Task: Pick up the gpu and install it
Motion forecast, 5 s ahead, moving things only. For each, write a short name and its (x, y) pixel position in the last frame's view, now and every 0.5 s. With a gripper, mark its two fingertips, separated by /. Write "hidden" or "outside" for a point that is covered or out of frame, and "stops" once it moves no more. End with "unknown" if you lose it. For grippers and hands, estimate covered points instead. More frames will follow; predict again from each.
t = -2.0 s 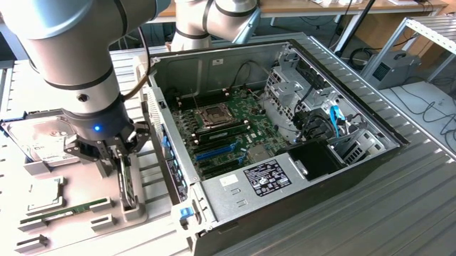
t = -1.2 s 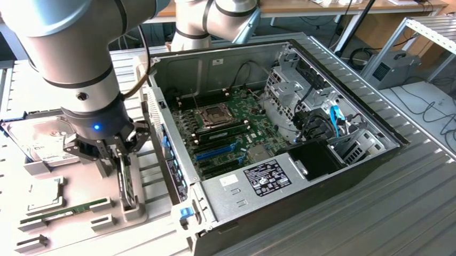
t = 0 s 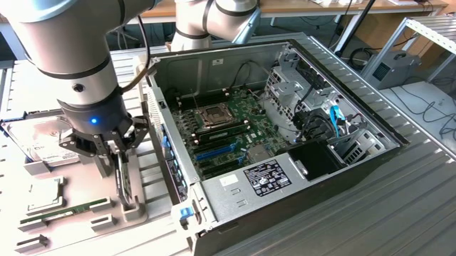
gripper: (124, 160)/(115, 162) (123, 157)/(113, 159) (122, 154)/(112, 156) (122, 153)/(112, 155) stops

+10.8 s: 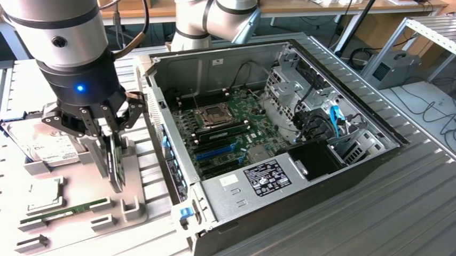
gripper: (118, 143)/(108, 145) (118, 142)/(107, 144) (118, 141)/(107, 144) (118, 141)/(107, 143) (117, 140)/(106, 142) (117, 139)/(106, 141) (117, 138)/(106, 140) (117, 137)/(105, 139) (116, 136)/(105, 138) stops

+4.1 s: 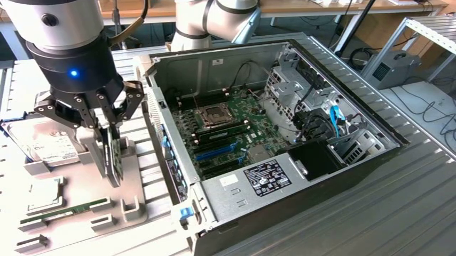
green graphics card: (113, 158) (113, 157) (112, 156) (112, 155) (111, 154) (111, 153) (111, 153) stops
gripper: (116, 135)/(105, 138) (115, 134)/(104, 136) (115, 133)/(104, 135) (115, 133)/(104, 135) (115, 132)/(103, 134) (114, 131)/(103, 133) (114, 130)/(102, 132) (114, 129)/(102, 131) stops

